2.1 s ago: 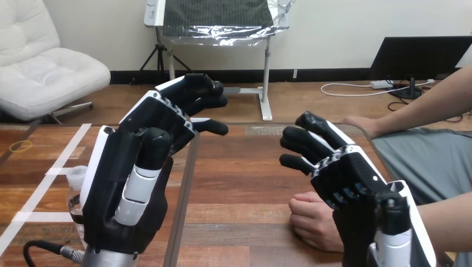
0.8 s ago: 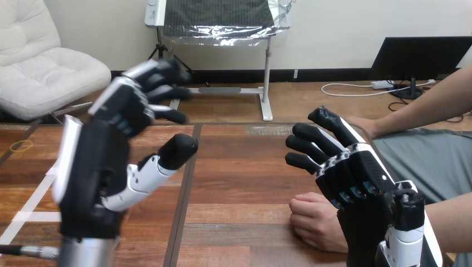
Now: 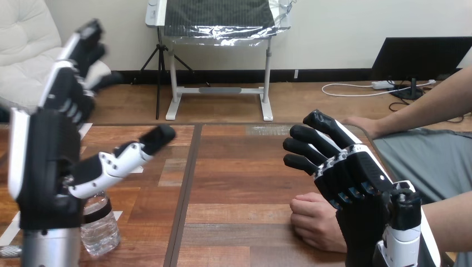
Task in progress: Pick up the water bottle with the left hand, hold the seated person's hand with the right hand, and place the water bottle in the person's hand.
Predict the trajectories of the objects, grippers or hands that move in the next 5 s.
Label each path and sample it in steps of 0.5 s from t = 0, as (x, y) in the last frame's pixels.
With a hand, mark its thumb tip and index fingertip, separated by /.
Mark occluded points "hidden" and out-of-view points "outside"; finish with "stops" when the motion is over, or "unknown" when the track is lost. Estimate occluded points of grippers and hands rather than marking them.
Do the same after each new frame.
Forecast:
left robot hand: (171, 131)/(97, 23) (154, 125)/(81, 28) (137, 119)/(64, 34) (124, 117)/(51, 42) (122, 128)/(49, 63) (121, 143)/(49, 88) (121, 155)/(52, 106) (123, 162)/(53, 114) (125, 169)/(55, 121) (128, 179)/(60, 133) (131, 188)/(65, 144)
right robot hand: (405, 195)/(306, 117) (404, 194)/(304, 119) (402, 194)/(303, 120) (401, 194)/(301, 121) (399, 195)/(298, 124) (396, 196)/(296, 126) (396, 196)/(295, 128) (396, 196)/(294, 130) stops

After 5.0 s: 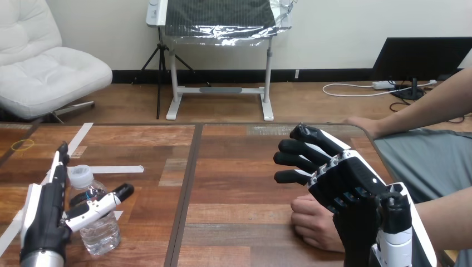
clear plastic water bottle: (93, 212) (93, 212) (93, 209) (95, 205) (97, 200) (97, 196) (95, 193) (93, 191) (87, 193) (87, 187) (86, 176)
left robot hand: (131, 188)/(65, 144) (133, 193)/(69, 151) (133, 198)/(72, 156) (135, 198)/(74, 160) (137, 195)/(77, 162) (136, 193)/(79, 162) (133, 190)/(87, 165) (128, 185)/(99, 173) (122, 183)/(102, 182) (122, 176)/(103, 176) (122, 167)/(102, 166)

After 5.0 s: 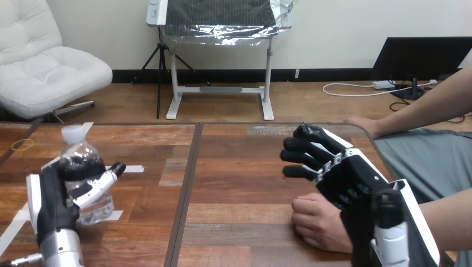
clear plastic water bottle: (86, 176) (85, 157) (86, 142) (89, 131) (90, 120) (91, 117) stops
left robot hand: (122, 167)/(102, 166) (125, 148)/(103, 148) (130, 134)/(105, 134) (137, 125)/(111, 127) (142, 116)/(114, 116) (144, 112)/(117, 113) stops
right robot hand: (386, 195)/(296, 131) (376, 177)/(310, 122) (369, 167)/(326, 116) (365, 167)/(344, 115) (366, 178)/(358, 119) (372, 214)/(363, 136) (383, 223)/(368, 145) (387, 230)/(369, 153) (389, 242)/(366, 169) (394, 251)/(365, 180) (395, 257)/(363, 190)

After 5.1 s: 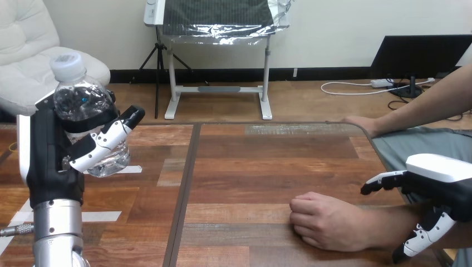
clear plastic water bottle: (89, 117) (88, 117) (88, 118) (88, 119) (86, 119) (82, 118) (79, 118) (76, 118) (72, 117) (69, 116) (68, 114)
left robot hand: (142, 111)/(116, 111) (140, 111)/(115, 112) (140, 111)/(115, 112) (140, 112)/(114, 113) (137, 111)/(112, 112) (133, 110)/(108, 112) (129, 109)/(105, 111) (126, 108)/(101, 111) (122, 107)/(98, 110) (120, 105)/(96, 108) (120, 104)/(95, 107)
right robot hand: (395, 258)/(363, 192) (395, 260)/(362, 195) (396, 258)/(366, 196) (398, 256)/(369, 197) (397, 253)/(373, 200) (394, 249)/(377, 204) (389, 246)/(378, 205) (384, 245)/(376, 204) (379, 243)/(374, 203) (375, 242)/(372, 200) (373, 242)/(371, 197)

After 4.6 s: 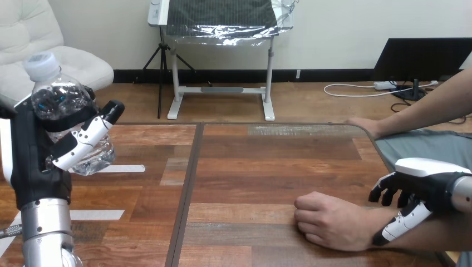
right robot hand: (375, 241)/(371, 199) (373, 242)/(371, 196) (371, 244)/(369, 194) (369, 246)/(365, 194) (367, 247)/(362, 194) (370, 246)/(363, 194) (372, 246)/(364, 195) (377, 247)/(368, 191) (380, 230)/(375, 170) (377, 209)/(376, 143) (374, 195)/(374, 122)

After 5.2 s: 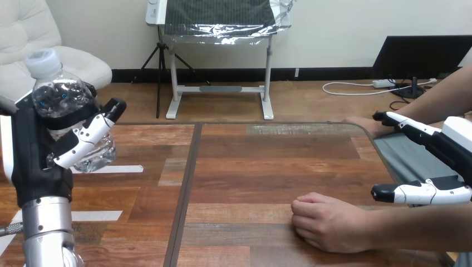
right robot hand: (373, 193)/(374, 116) (372, 197)/(373, 117) (372, 198)/(372, 119) (374, 193)/(374, 117) (370, 194)/(369, 115) (369, 195)/(367, 117) (369, 196)/(366, 118) (369, 197)/(365, 118) stops

